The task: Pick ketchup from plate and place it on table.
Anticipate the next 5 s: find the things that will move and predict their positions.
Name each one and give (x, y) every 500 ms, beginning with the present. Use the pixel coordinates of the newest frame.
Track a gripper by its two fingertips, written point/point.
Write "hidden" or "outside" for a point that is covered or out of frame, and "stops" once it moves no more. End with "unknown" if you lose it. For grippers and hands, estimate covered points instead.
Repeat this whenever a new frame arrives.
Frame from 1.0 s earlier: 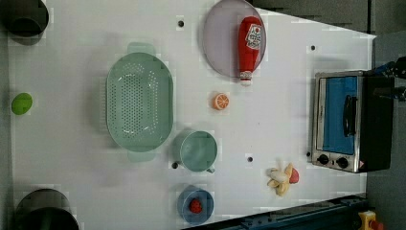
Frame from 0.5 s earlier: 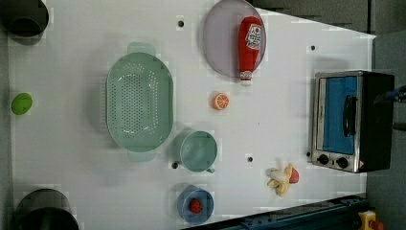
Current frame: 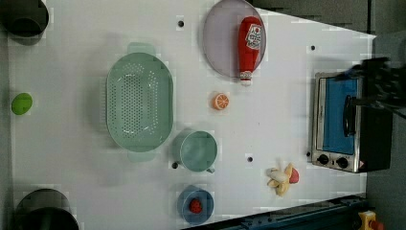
red plush ketchup bottle: (250, 48) (250, 48) (250, 48) (250, 48) (250, 48) (260, 48) (289, 48) (318, 49) (336, 61) (331, 98) (293, 129)
black robot gripper: (333, 79)/(351, 102) (280, 82)/(301, 92) (261, 71)/(282, 79) (247, 57)/(267, 63) (234, 54)/(256, 59) (241, 52)/(266, 57) (271, 50)/(296, 56) (300, 47)/(327, 54) (319, 57)/(347, 65) (315, 93)/(343, 102) (280, 125)/(304, 131)

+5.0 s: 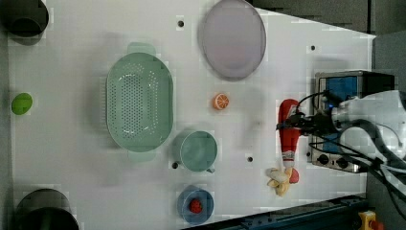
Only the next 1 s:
red plush ketchup bottle: (289, 131) (274, 124) (266, 130)
black robot gripper: (277, 128)/(299, 133) (265, 124)/(284, 132) (277, 112)/(296, 121)

